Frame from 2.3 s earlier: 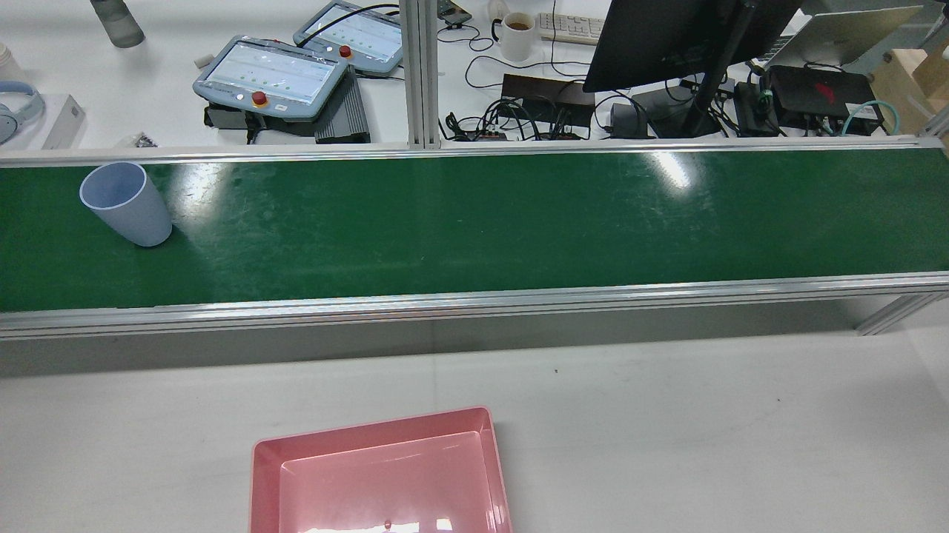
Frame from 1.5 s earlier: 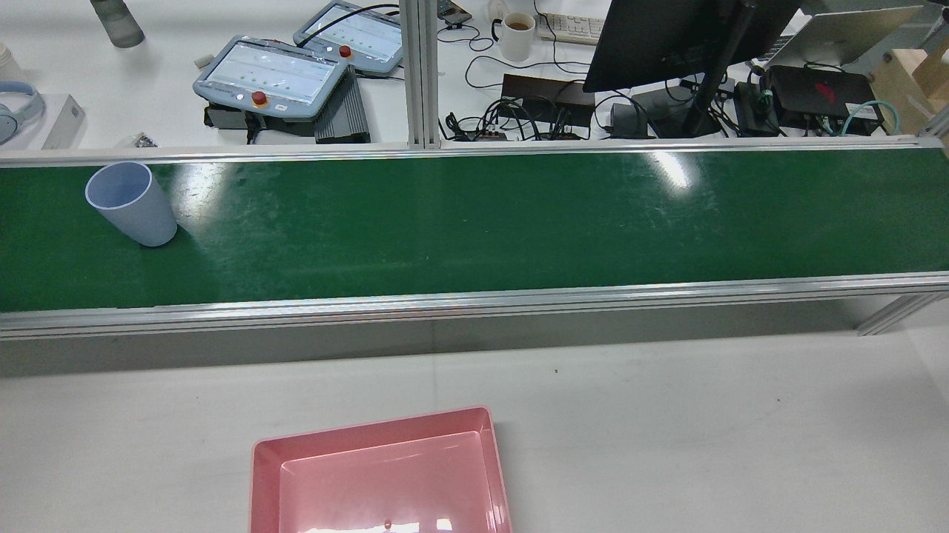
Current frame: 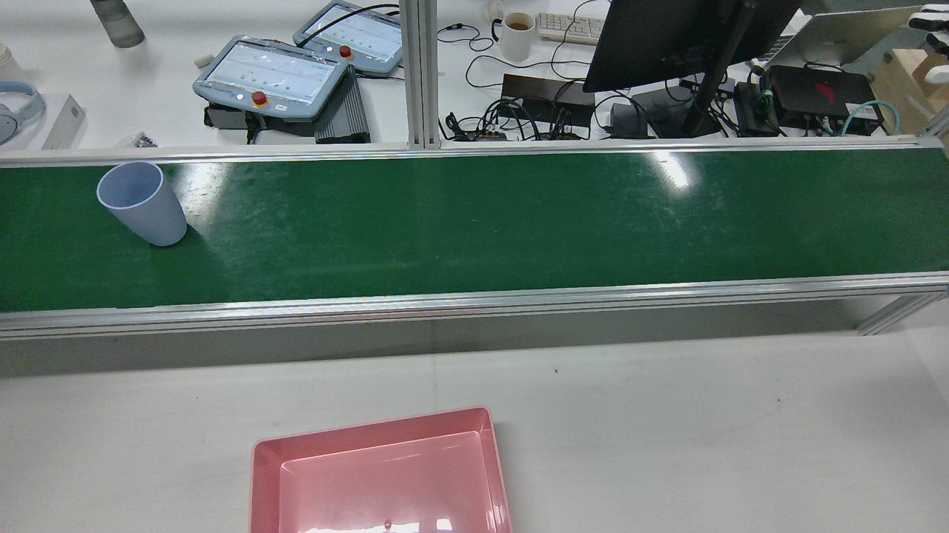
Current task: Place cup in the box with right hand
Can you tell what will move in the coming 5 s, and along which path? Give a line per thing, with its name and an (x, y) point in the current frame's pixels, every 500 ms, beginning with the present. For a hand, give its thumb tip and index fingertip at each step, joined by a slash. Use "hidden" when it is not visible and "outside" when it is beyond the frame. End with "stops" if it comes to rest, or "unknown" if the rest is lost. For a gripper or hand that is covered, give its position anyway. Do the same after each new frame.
light blue plastic cup: (142, 203) (146, 203) (149, 203) (152, 203) (156, 203) (160, 203) (164, 203) (168, 203) (172, 203) (176, 203) (180, 202)
right robot hand: (927, 77)/(909, 22) (922, 83)/(905, 30) (919, 87)/(904, 34) (914, 92)/(899, 40) (909, 98)/(893, 45) (901, 102)/(885, 51) (885, 97)/(869, 51) (872, 99)/(855, 55) (864, 105)/(844, 60) (859, 110)/(840, 64) (855, 115)/(837, 69)

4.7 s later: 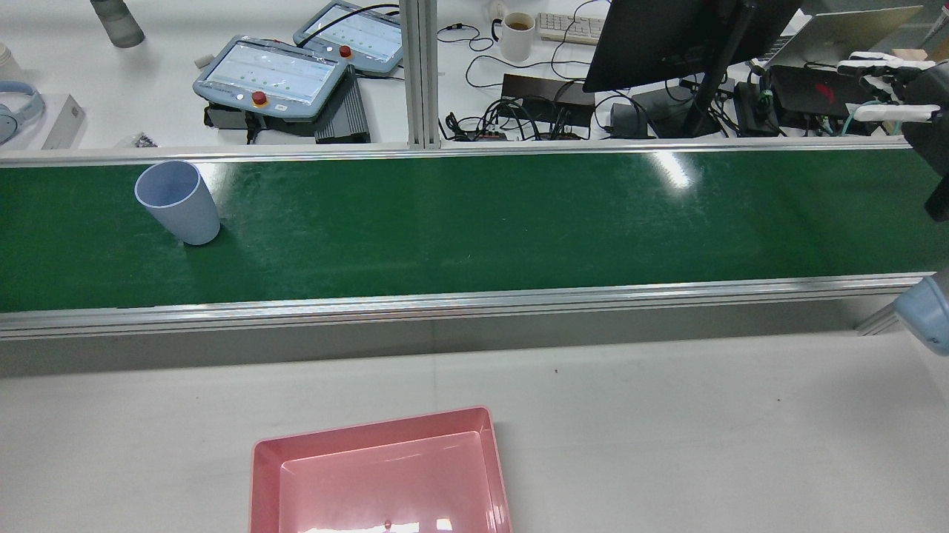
light blue plastic cup: (178, 203) (182, 202) (186, 201) (189, 201) (193, 201) (198, 201) (202, 201) (206, 201) (210, 201) (214, 201) (218, 200)
right robot hand: (856, 114)/(838, 68) (854, 115)/(836, 69) (854, 116)/(835, 70) (863, 105)/(844, 58) (893, 82)/(872, 31) (881, 83)/(864, 34) (885, 77)/(872, 31) (883, 76)/(871, 32) (874, 84)/(859, 39) (867, 90)/(849, 46) (862, 94)/(839, 51)

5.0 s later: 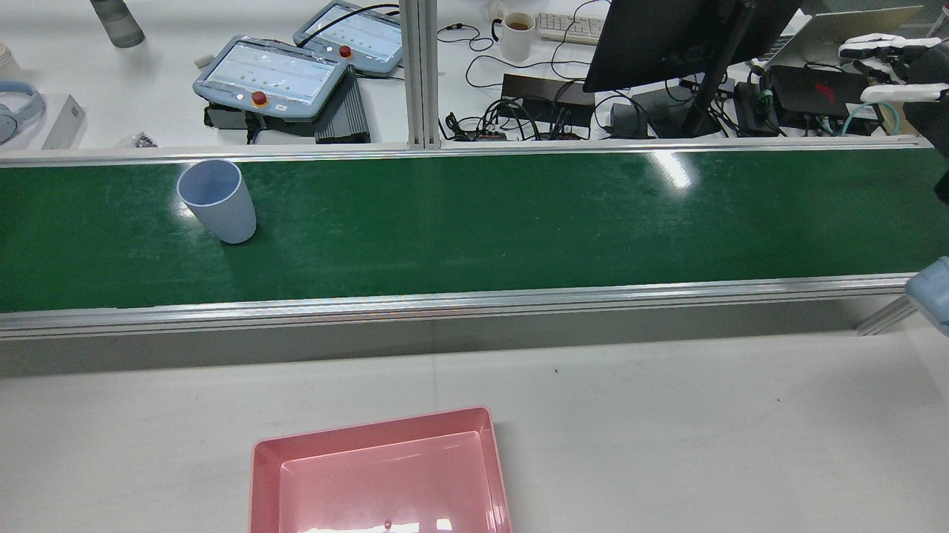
light blue plastic cup: (218, 200) (223, 200) (227, 200) (230, 200) (234, 200) (239, 200) (244, 200) (249, 200) (252, 200) (257, 199) (262, 198)
right robot hand: (862, 95)/(839, 52) (862, 90)/(840, 39) (866, 82)/(856, 12) (868, 81)/(854, 20) (871, 80)/(850, 31) (872, 80)/(848, 36) (872, 80)/(847, 36) (869, 82)/(845, 39) (858, 92)/(836, 53) (848, 101)/(828, 63) (845, 101)/(827, 65)

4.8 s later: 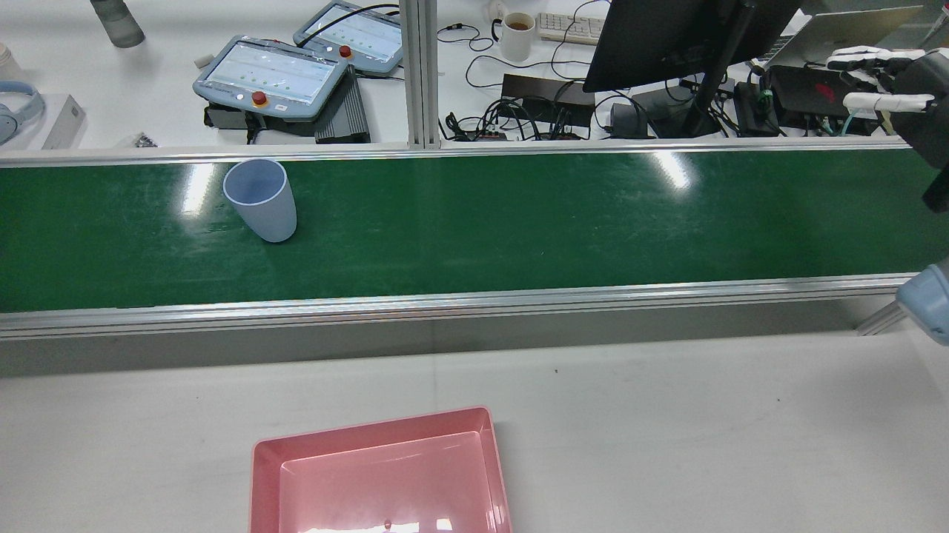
light blue plastic cup: (261, 198) (265, 198) (270, 198) (274, 198) (277, 198) (282, 198) (287, 198) (290, 198) (294, 198) (298, 198) (303, 197)
right robot hand: (845, 101)/(827, 65) (845, 102)/(827, 65) (847, 103)/(827, 65) (846, 103)/(827, 65) (849, 100)/(830, 62) (859, 88)/(840, 46) (874, 70)/(855, 26) (879, 62)/(857, 16) (871, 61)/(848, 16) (852, 64)/(831, 23) (841, 62)/(820, 22)

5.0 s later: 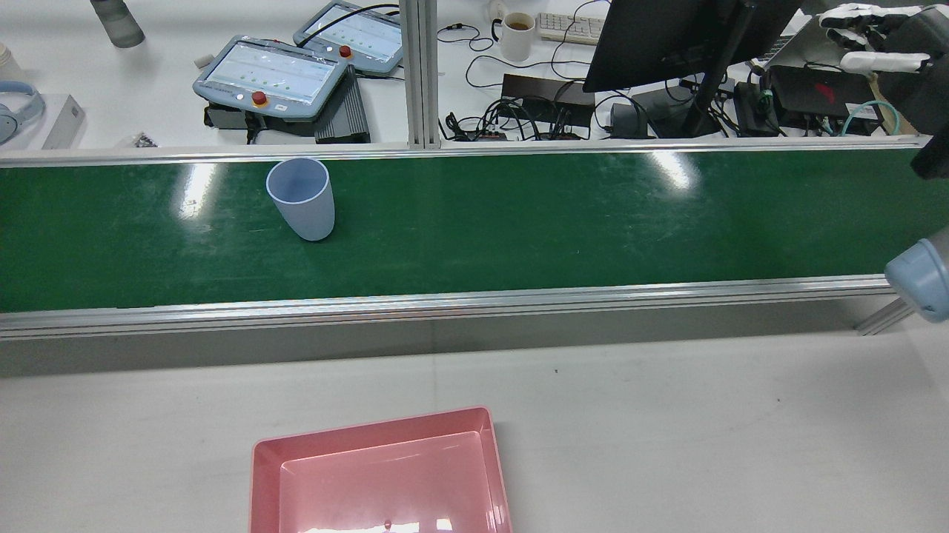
light blue plastic cup: (302, 197) (306, 197) (310, 197) (314, 197) (318, 197) (321, 197) (325, 197) (329, 197) (334, 197) (338, 197) (342, 196)

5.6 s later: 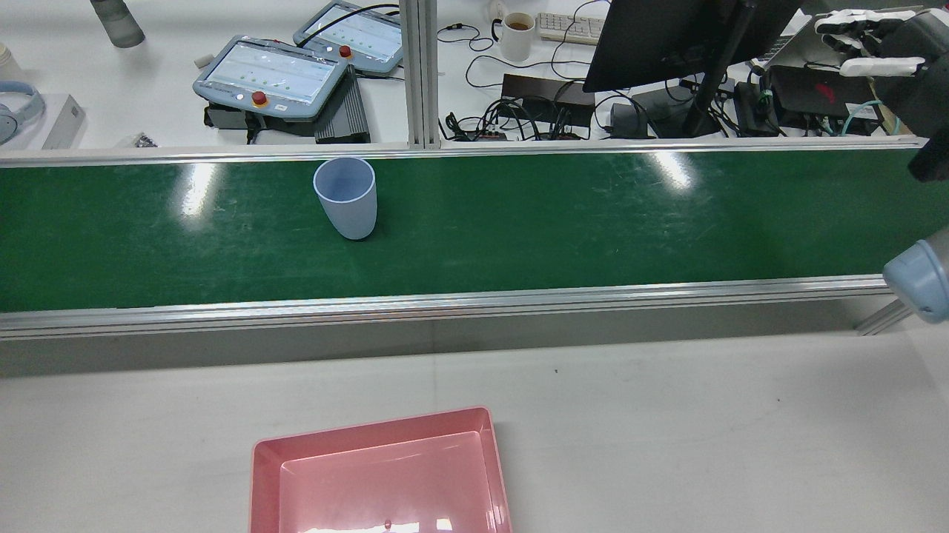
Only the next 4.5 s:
light blue plastic cup: (347, 195) (351, 195) (354, 195) (358, 195) (363, 195) (367, 195) (371, 195) (375, 195) (379, 195) (383, 195)

